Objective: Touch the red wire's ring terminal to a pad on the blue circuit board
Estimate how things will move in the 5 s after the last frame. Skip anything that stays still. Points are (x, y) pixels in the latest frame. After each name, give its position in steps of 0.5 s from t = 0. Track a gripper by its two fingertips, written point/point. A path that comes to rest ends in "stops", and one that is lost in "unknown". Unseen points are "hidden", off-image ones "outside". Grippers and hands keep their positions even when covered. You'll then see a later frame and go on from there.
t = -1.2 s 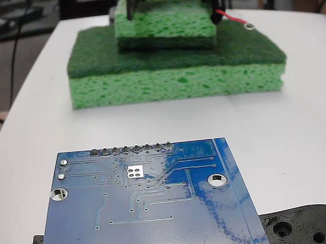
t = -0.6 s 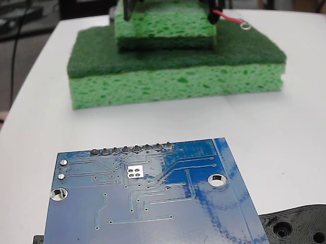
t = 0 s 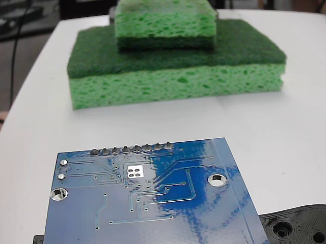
red wire with ring terminal: hidden hidden (120, 5) (110, 61) (119, 115) (132, 134) (134, 143) (134, 140) (129, 126) hidden hidden
black robot gripper: outside outside (20, 21)/(135, 16) (15, 48)/(128, 54) (20, 77)/(134, 91) (28, 90)/(143, 105) (31, 97)/(144, 112) (30, 94)/(144, 109) (25, 84)/(142, 99) outside (108, 6)/(203, 6)

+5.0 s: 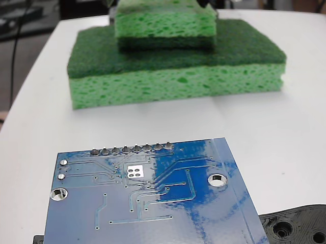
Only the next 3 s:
black robot gripper: (108, 6)/(203, 6) (123, 3)/(212, 5) outside (128, 1)/(216, 2) (130, 7)/(218, 7) (134, 17)/(220, 16) (137, 23)/(222, 21)

